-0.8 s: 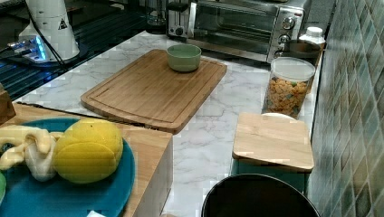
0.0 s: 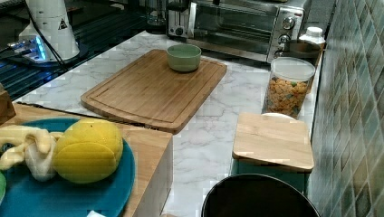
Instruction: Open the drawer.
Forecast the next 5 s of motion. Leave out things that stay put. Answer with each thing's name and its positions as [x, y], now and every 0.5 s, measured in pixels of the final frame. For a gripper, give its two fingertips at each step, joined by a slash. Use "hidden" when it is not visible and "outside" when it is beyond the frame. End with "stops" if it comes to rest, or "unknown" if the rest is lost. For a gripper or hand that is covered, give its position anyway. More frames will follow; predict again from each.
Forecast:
wooden drawer with black handle: [65, 152] [65, 152] [65, 152] [65, 152] [65, 152] [65, 152] [65, 152] [65, 152] [65, 152] [67, 149] [71, 143]
black robot gripper: outside [188, 38]/[203, 29] [155, 56]/[175, 45] [120, 76]/[145, 63] [109, 86]/[136, 72] [98, 95]/[127, 81] [88, 104]/[118, 89] [85, 114]/[115, 101] [82, 124]/[112, 113] [84, 121]/[114, 111] [91, 111]/[119, 100]

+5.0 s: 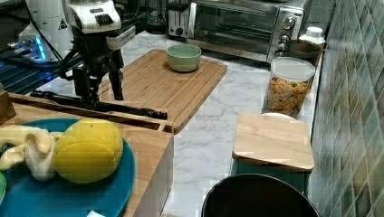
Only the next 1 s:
wooden drawer with black handle: [71, 143] [86, 125] [101, 108]
black robot gripper: [91, 111]/[119, 100] [107, 95]/[133, 86] [124, 80]/[147, 71]

